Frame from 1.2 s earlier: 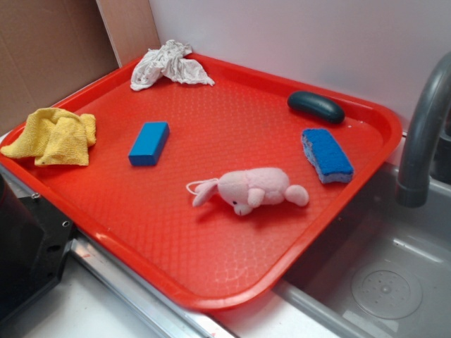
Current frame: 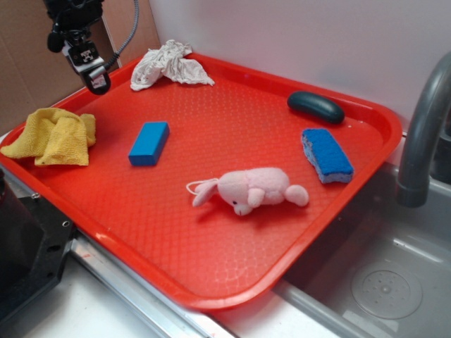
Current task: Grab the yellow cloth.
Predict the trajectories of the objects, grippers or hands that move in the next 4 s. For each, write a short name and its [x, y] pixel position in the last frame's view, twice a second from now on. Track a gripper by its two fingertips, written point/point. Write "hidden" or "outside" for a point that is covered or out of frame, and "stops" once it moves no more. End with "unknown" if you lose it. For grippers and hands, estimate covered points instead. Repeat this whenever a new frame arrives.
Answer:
yellow cloth: [55, 138] [55, 138] [55, 138] [55, 138] [54, 138] [49, 141] [35, 133] [50, 75] [74, 28]
robot's right gripper: [100, 82]/[113, 96] [102, 71]/[115, 84] [59, 111]/[73, 129] [43, 113]/[60, 132] [59, 121]/[72, 145] [63, 148]/[73, 171] [43, 152]/[48, 162] [66, 69]/[74, 73] [113, 26]/[123, 28]

